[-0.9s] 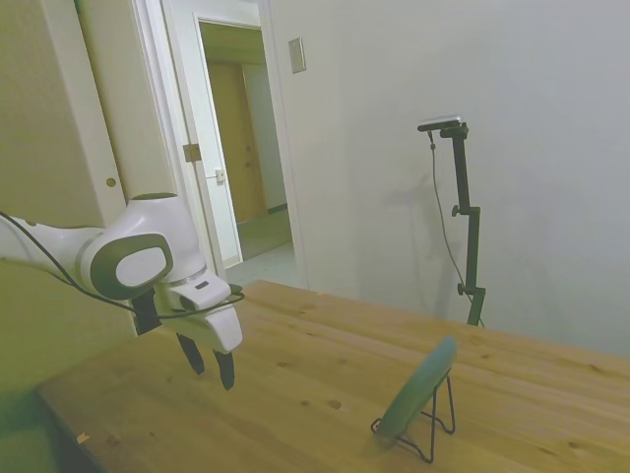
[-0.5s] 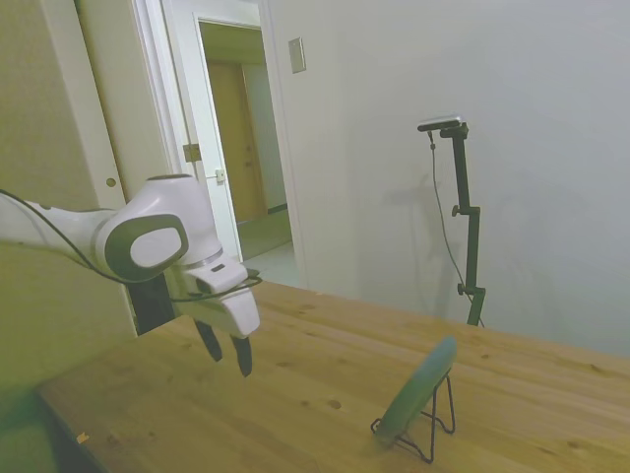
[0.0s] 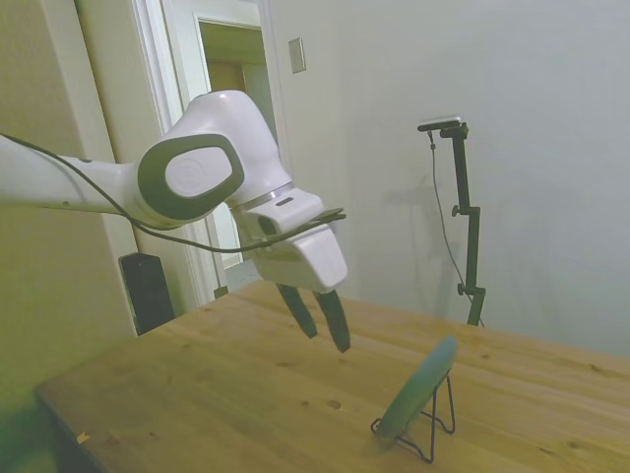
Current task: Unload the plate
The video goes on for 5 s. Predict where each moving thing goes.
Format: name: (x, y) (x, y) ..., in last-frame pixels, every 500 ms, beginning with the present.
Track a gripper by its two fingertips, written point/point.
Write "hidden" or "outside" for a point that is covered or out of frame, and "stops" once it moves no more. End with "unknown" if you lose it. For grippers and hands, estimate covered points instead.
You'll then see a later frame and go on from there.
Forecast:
green plate: (417, 389) (417, 389) (417, 389) (417, 389) (417, 389) (417, 389) (416, 388) (417, 360) (355, 308) (317, 344) (310, 365)
gripper: (340, 345)/(311, 333) (372, 336)/(341, 329) (434, 350)/(398, 345) (458, 361)/(419, 356) (464, 364)/(425, 359) (456, 366)/(431, 363) (446, 364)/(438, 363) (441, 346)/(441, 346) (372, 285)/(372, 285) (336, 346)/(336, 345) (340, 380)/(340, 380)

